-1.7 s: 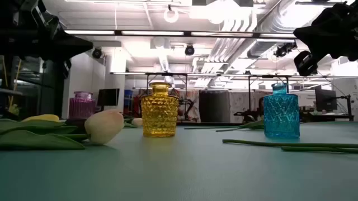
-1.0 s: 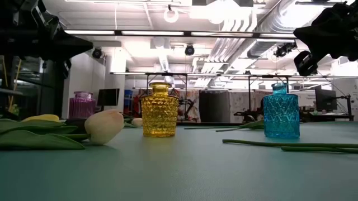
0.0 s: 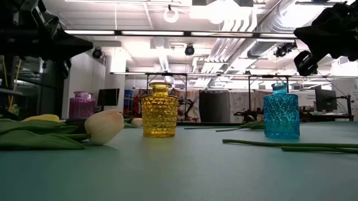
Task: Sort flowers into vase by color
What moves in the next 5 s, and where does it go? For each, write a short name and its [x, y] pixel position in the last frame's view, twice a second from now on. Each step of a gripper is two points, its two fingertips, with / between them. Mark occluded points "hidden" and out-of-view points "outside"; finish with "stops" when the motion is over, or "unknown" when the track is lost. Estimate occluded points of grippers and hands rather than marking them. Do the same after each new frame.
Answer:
robot's left gripper: [92, 46]/[92, 46] [92, 46]/[92, 46] [92, 46]/[92, 46] [92, 46]/[92, 46] [92, 46]/[92, 46] [92, 46]/[92, 46] [92, 46]/[92, 46] [93, 47]/[93, 47] [93, 28]/[93, 27] [115, 75]/[123, 70] [108, 119]/[117, 117]

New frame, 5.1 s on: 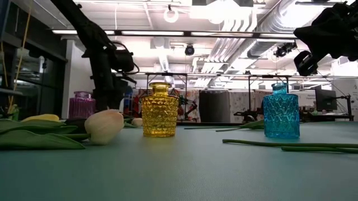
pale pink tulip: [119, 123] [120, 122] [132, 101] [140, 15] [158, 3] [164, 14] [165, 26] [166, 46] [167, 64] [168, 69] [169, 71]
robot's left gripper: [108, 120]/[116, 119] [109, 133]/[116, 134] [127, 103]/[127, 103] [144, 13]/[144, 13] outside outside [168, 7]/[168, 7] [168, 24]/[169, 14] [145, 38]/[148, 23] [110, 60]/[112, 41] [3, 53]/outside

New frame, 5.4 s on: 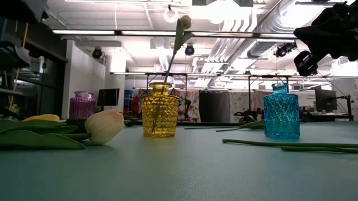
pale pink tulip: [48, 134] [47, 134] [46, 134] [54, 95] hidden [177, 1] [173, 15] [168, 33] [165, 53] [164, 67] [164, 67]
dark purple tulip: [36, 128] [37, 128] [38, 129] [44, 132] stops
yellow tulip: [20, 124] [20, 124] [22, 125] [32, 126] stops
robot's left gripper: outside outside outside outside outside outside [170, 4]/[170, 4] [170, 21]/[170, 21] [165, 37]/[168, 31] [141, 42]/[145, 26] [128, 36]/[127, 16]

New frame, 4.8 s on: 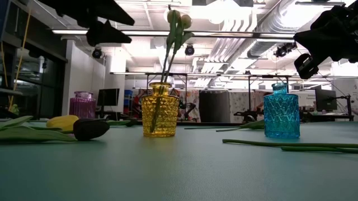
pale pink tulip: [330, 145] [330, 145] [330, 145] [330, 145] [330, 145] [330, 145] [330, 145] [330, 145] [330, 145] [330, 145] [327, 137]
robot's left gripper: [131, 40]/[133, 23] [113, 31]/[107, 5] [106, 20]/outside [112, 28]/[112, 1] [116, 32]/[116, 4] [109, 17]/outside [125, 6]/outside outside [288, 33]/[294, 8] [282, 114]/[289, 117] [259, 142]/[259, 145]
robot's right gripper: [294, 40]/[294, 40] [294, 40]/[294, 40] [294, 40]/[294, 40] [290, 42]/[290, 42] [281, 19]/[281, 19] outside outside outside outside outside outside

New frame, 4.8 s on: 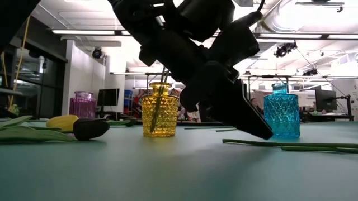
pale pink tulip: [330, 145] [323, 125] [315, 105] [304, 80] [288, 46] hidden hidden hidden hidden hidden hidden
robot's left gripper: [267, 131]/[267, 134] [251, 153]/[250, 156] [233, 114]/[233, 114] [224, 69]/[224, 69] [219, 39]/[219, 39] outside outside outside outside outside outside

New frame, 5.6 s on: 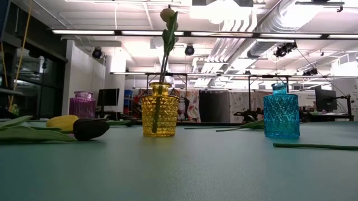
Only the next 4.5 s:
pale pink tulip: hidden hidden hidden [168, 4] [165, 14] [163, 23] [162, 53] [156, 67] stops
robot's left gripper: outside outside [116, 0]/outside outside stops
robot's right gripper: outside outside outside outside [153, 12]/[153, 12] [153, 18]/[153, 18] [152, 16]/[160, 28] [190, 14]/[197, 31] [260, 38]/[259, 55] outside

